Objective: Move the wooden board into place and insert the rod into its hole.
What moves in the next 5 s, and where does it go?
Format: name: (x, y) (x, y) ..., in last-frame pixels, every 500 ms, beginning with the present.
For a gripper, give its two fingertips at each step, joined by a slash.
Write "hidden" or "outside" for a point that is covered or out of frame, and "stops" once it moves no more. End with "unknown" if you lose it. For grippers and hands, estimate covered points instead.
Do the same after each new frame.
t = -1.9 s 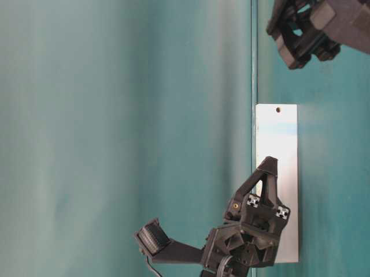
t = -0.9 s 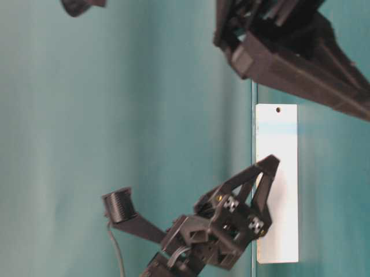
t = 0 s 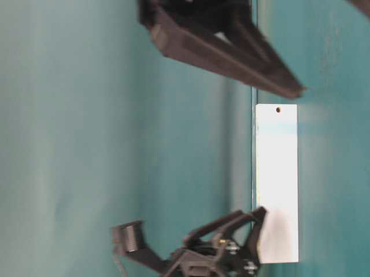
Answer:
white wooden board: (277, 183) (277, 183) (277, 183) (275, 185) (255, 128) (275, 42) (317, 16) (345, 14) (353, 15) stops
left gripper: (263, 209)/(240, 212) (297, 205)/(259, 213) (295, 199)/(269, 207) (290, 199)/(267, 207) (276, 144)/(257, 152) (296, 44)/(276, 56) (339, 4)/(317, 14) (366, 0)/(345, 2) (369, 1)/(351, 2) (369, 7)/(360, 12) (369, 18)/(368, 25)
right gripper: (301, 92)/(369, 14) (242, 89)/(306, 13) (244, 88)/(309, 13) (243, 89)/(309, 13) (187, 78)/(229, 3) (154, 70)/(187, 0) (143, 67)/(175, 0) (152, 62)/(183, 0) (154, 61)/(185, 0) (156, 60)/(187, 0) (160, 57)/(192, 0)

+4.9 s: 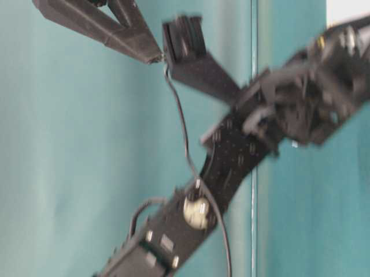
short wooden rod: hidden hidden hidden hidden hidden hidden hidden hidden hidden (323, 174) (269, 137)
left gripper: (369, 12)/(367, 20) (369, 51)/(369, 48) (369, 38)/(369, 44) (369, 39)/(369, 52) (369, 40)/(369, 59) (369, 39)/(366, 63) (369, 38)/(363, 67) (369, 38)/(361, 69) (369, 38)/(361, 69) (369, 38)/(359, 71) (369, 38)/(358, 72)
right gripper: (157, 59)/(188, 0) (177, 49)/(213, 0) (264, 75)/(310, 14) outside outside outside outside outside outside (321, 215)/(332, 199) (262, 168)/(273, 155)

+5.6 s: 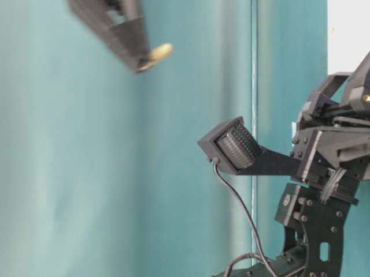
short wooden rod: (156, 57) (267, 20) (282, 20) (309, 37) (327, 37) (331, 36) (334, 32) (336, 31) (335, 26) stops
left gripper: (369, 38)/(358, 72) (369, 34)/(361, 65) (369, 33)/(364, 55) stops
right gripper: (138, 70)/(147, 62) (251, 31)/(262, 25) (266, 31)/(278, 24) (292, 48)/(305, 41) (309, 51)/(323, 42) (314, 51)/(328, 42) (323, 42)/(336, 33) (327, 41)/(341, 31) (325, 35)/(340, 25) (320, 37)/(352, 12) (297, 39)/(331, 10)

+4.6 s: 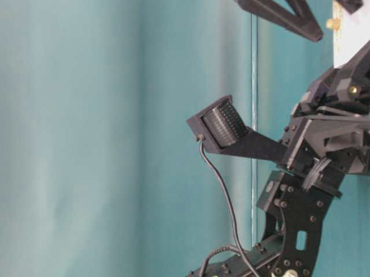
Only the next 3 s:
left gripper: (369, 31)/(364, 53) (369, 31)/(364, 53) (369, 39)/(358, 61) (369, 70)/(363, 74) (369, 101)/(369, 99) (367, 84)/(328, 95) (319, 97)/(288, 105)
right gripper: (319, 38)/(356, 9) (291, 39)/(324, 11) (284, 35)/(315, 7) (290, 29)/(321, 1) outside outside outside

